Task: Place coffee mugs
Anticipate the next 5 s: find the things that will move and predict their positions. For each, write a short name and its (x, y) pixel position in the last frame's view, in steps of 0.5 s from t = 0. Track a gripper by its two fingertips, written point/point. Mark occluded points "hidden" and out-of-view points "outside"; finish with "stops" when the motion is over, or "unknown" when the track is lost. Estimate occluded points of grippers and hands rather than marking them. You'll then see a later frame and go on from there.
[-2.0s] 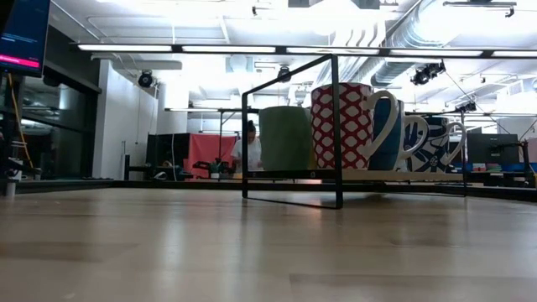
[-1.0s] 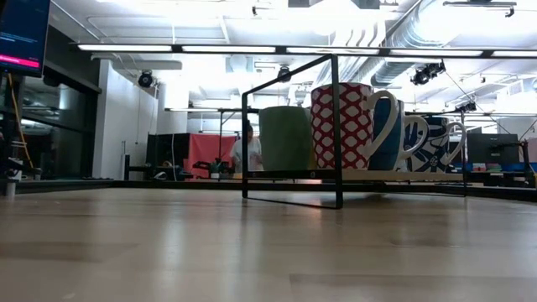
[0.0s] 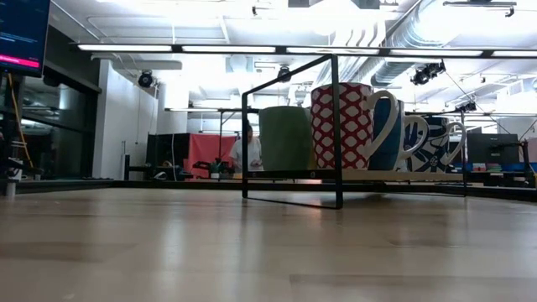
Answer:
gray diamond-patterned mug: hidden (366, 1) (373, 9) (385, 39) (394, 71) (400, 93) (412, 122) (415, 136) stops
robot's left gripper: outside (65, 5)/outside (78, 19)/outside (79, 18)/outside (81, 18)/outside (84, 18)/outside (86, 19)/outside (91, 21)/outside stops
robot's right gripper: outside outside outside (402, 15)/(404, 16) (414, 52)/(416, 53) (419, 75)/(421, 76) (428, 100)/(430, 100) (428, 115)/(430, 116) (427, 119)/(429, 120) (425, 128)/(429, 130) (426, 132)/(430, 134)

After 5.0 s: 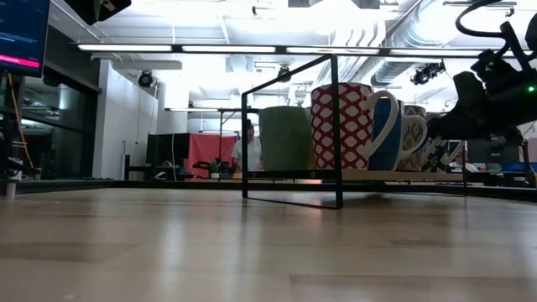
robot's left gripper: (91, 21)/outside (91, 21)/outside (89, 20)/outside (90, 20)/outside (90, 21)/outside (90, 20)/outside (119, 31)/(98, 16) (146, 87)/(130, 72) (126, 138)/(111, 130) (152, 120)/(144, 115) (157, 125)/(153, 122)
robot's right gripper: (426, 132)/(430, 134) (427, 134)/(430, 136) (427, 137)/(431, 139) (427, 138)/(432, 141) (425, 140)/(435, 147) (456, 172)/(463, 183) (523, 192)/(530, 211) (465, 161)/(470, 180) (424, 113)/(420, 122) (433, 83)/(417, 96) (434, 83)/(417, 97)

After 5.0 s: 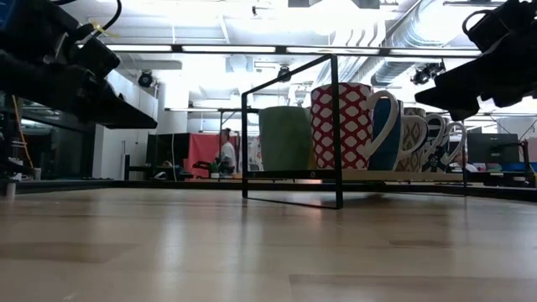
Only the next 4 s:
robot's left gripper: (157, 125)/(153, 122) (157, 125)/(153, 122) (157, 125)/(153, 122) (157, 125)/(153, 122) (157, 125)/(153, 122) (147, 119)/(144, 112) (135, 71)/(122, 57) stops
robot's right gripper: (434, 83)/(417, 97) (454, 77)/(428, 93) (465, 56)/(436, 72) (443, 59)/(424, 78) stops

